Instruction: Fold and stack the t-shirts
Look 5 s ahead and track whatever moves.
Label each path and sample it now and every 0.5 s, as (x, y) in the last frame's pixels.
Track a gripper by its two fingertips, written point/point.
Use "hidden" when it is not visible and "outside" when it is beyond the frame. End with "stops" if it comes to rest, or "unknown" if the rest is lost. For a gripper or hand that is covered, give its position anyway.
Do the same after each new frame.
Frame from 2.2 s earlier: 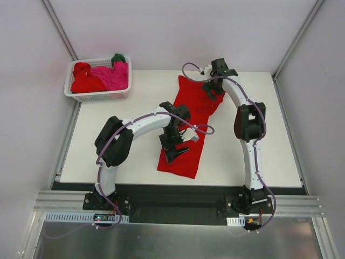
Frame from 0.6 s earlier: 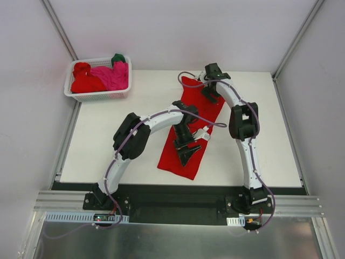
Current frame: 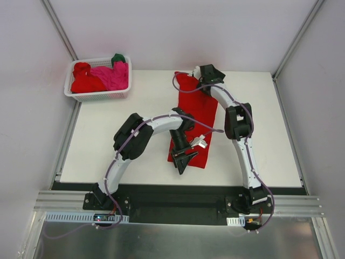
red t-shirt: (194, 119) (193, 114) (193, 114) (193, 114) (193, 114) (193, 114) (193, 116) (191, 120) (190, 124) stops
robot's left gripper: (178, 168)/(182, 174) (172, 165)/(176, 175) (174, 150)/(179, 162) (146, 110)/(157, 120) (147, 115)/(159, 125) (137, 113)/(150, 122) (118, 105)/(133, 112) (118, 103)/(133, 112) (118, 103)/(133, 112) (122, 102)/(136, 111) (152, 118)/(162, 130)
robot's right gripper: (213, 90)/(222, 78) (207, 85)/(212, 71) (211, 86)/(221, 72) (212, 124)/(223, 112) (202, 125)/(212, 117) (191, 137)/(196, 129) (190, 144)/(195, 138) (186, 151)/(190, 146) (179, 162)/(182, 159) (182, 136)/(186, 130) (207, 118)/(217, 109)

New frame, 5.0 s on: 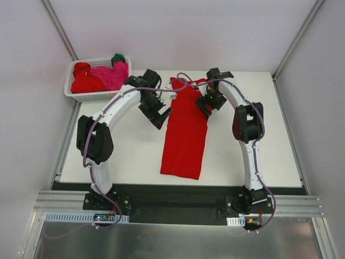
robot's left gripper: (150, 116)/(161, 128) (165, 136)/(172, 149) (177, 134)/(184, 147) (180, 136)/(187, 148) (183, 137)/(190, 149) (184, 143)/(191, 154) (185, 144)/(192, 155) (188, 141)/(195, 152) (170, 106)/(182, 121) (140, 164)/(148, 178) (135, 149)/(142, 165)
robot's right gripper: (207, 119)/(217, 110) (207, 110)/(218, 100) (205, 122)/(216, 113) (204, 119)/(214, 110) (214, 108)/(224, 96) (212, 103)/(223, 91) (212, 99)/(221, 87) (213, 98)/(223, 86) (212, 90)/(226, 78) (219, 159)/(226, 147) (222, 172)/(226, 155)

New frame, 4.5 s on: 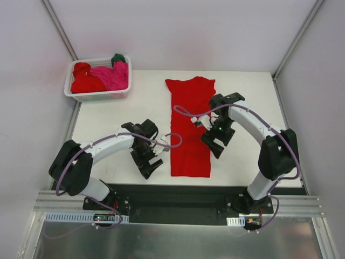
robot's left gripper: (141, 163)/(148, 177) (135, 149)/(143, 165) (114, 141)/(127, 153) (111, 129)/(125, 140) (111, 132)/(126, 143) (108, 131)/(122, 142) (107, 129)/(121, 141) (107, 129)/(121, 141) (107, 130)/(121, 142) (108, 129)/(122, 141) (110, 129)/(124, 141)
robot's right gripper: (217, 157)/(225, 146) (222, 171)/(227, 154) (215, 170)/(215, 150) (195, 179)/(192, 159) (191, 185)/(189, 166) (187, 183)/(185, 165) (191, 181)/(191, 163) (192, 176)/(192, 165) (192, 170)/(192, 170) (188, 164)/(188, 164) (191, 156)/(191, 156)

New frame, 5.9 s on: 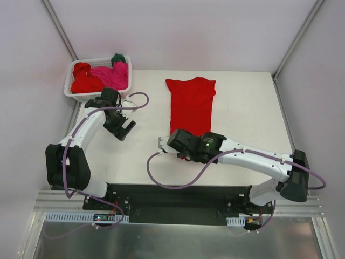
red t-shirt: (191, 116) (189, 123) (189, 125) (189, 124) stops
robot's left gripper: (110, 127)/(124, 139) (112, 127)/(125, 139) (113, 127)/(125, 140) (115, 127)/(127, 140) (117, 125)/(129, 138) (119, 127)/(130, 139) stops
robot's right gripper: (194, 142)/(194, 142) (192, 153)/(192, 153) (195, 154)/(195, 154) (188, 146)/(188, 146) (187, 135)/(187, 135) (188, 130)/(188, 130) (192, 124)/(192, 124) (191, 126)/(191, 126) (192, 125)/(192, 125) (192, 127)/(192, 127) (192, 130)/(193, 125)

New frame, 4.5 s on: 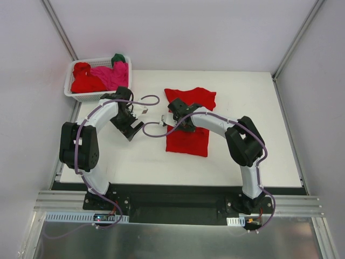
robot's left gripper: (119, 128)/(131, 140) (119, 128)/(131, 140) (121, 127)/(132, 139) (119, 129)/(131, 140) (100, 123)/(116, 132) (94, 117)/(112, 126) (95, 119)/(113, 127) (96, 119)/(113, 128) (97, 121)/(114, 129) stops
robot's right gripper: (192, 127)/(192, 127) (192, 129)/(193, 126) (190, 127)/(193, 110) (189, 131)/(193, 114) (185, 142)/(187, 125) (183, 145)/(184, 129) (180, 135)/(182, 119) (183, 134)/(184, 118) (178, 124)/(179, 108) (176, 121)/(177, 104) (191, 132)/(194, 115)

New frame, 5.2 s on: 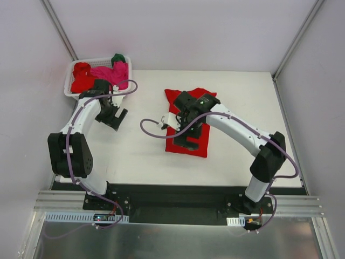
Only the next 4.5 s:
robot's left gripper: (101, 120)/(117, 129) (102, 121)/(119, 130) (103, 122)/(119, 131) (103, 122)/(119, 132) (103, 123)/(118, 132) (103, 123)/(119, 132) (103, 123)/(119, 132) (104, 120)/(120, 131) (105, 116)/(120, 127) (106, 113)/(121, 124)
robot's right gripper: (191, 149)/(192, 132) (186, 164)/(188, 148) (183, 158)/(186, 142) (182, 157)/(185, 142) (184, 160)/(187, 145) (184, 159)/(186, 146) (185, 150)/(185, 150) (185, 147)/(185, 147) (186, 136)/(186, 136) (191, 136)/(191, 136)

